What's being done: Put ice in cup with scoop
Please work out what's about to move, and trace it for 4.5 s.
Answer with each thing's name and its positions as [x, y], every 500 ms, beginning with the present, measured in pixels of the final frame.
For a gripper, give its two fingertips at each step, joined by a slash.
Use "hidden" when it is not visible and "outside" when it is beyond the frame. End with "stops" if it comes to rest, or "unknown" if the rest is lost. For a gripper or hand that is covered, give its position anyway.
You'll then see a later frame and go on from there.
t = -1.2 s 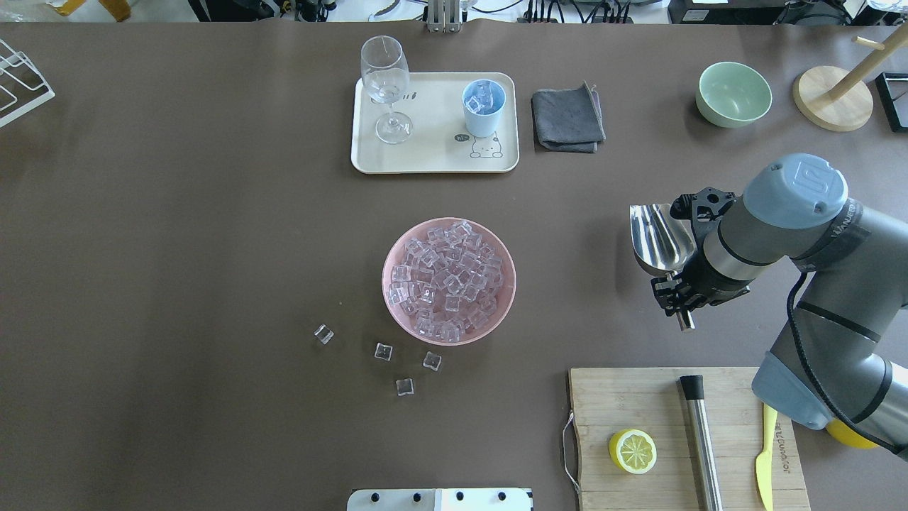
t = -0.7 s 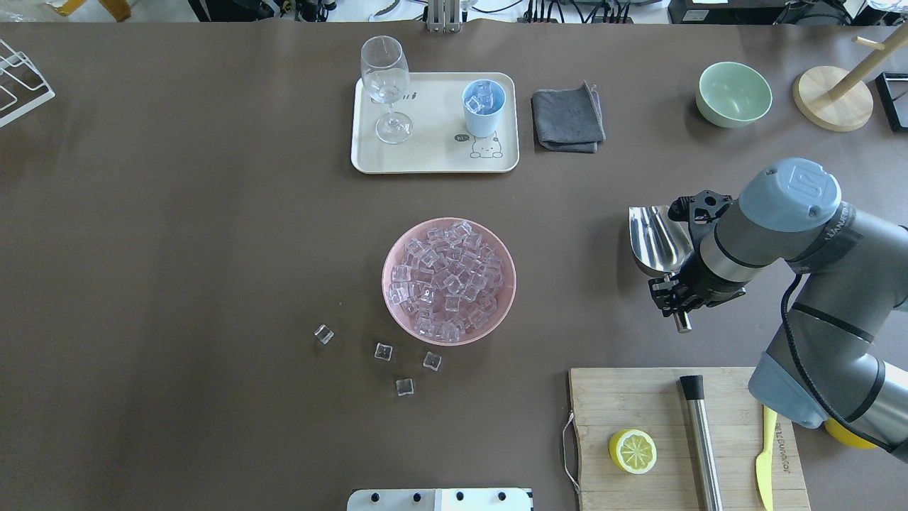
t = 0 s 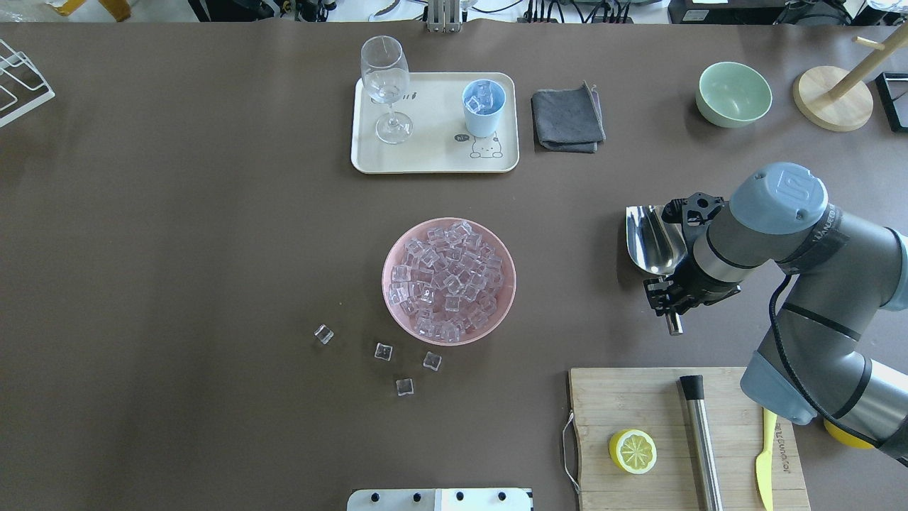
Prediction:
robot's right gripper: [653, 311]/[682, 310] [641, 309]/[694, 305] [651, 295]/[705, 291] [744, 253]/[802, 249] [889, 237]/outside outside outside stops

